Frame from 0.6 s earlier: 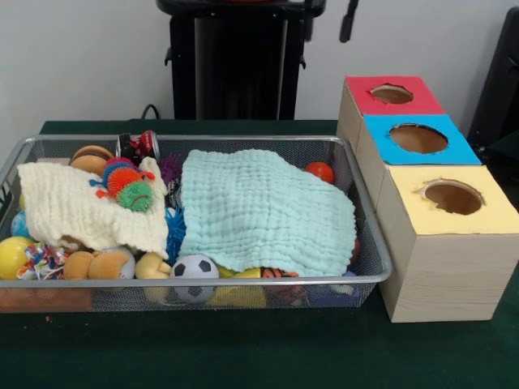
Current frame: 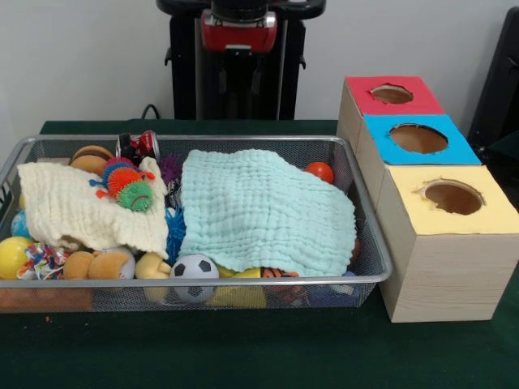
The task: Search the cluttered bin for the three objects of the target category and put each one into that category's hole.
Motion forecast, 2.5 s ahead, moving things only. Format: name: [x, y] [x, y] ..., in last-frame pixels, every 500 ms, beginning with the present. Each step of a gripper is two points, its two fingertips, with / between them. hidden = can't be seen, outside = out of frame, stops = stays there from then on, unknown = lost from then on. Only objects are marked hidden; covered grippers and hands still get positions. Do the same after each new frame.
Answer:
robot gripper: [223, 94]/[255, 92] [224, 130]/[258, 124] [246, 150]/[285, 141] [245, 190]/[282, 181] [251, 210]/[273, 201] [249, 189]/[264, 182]

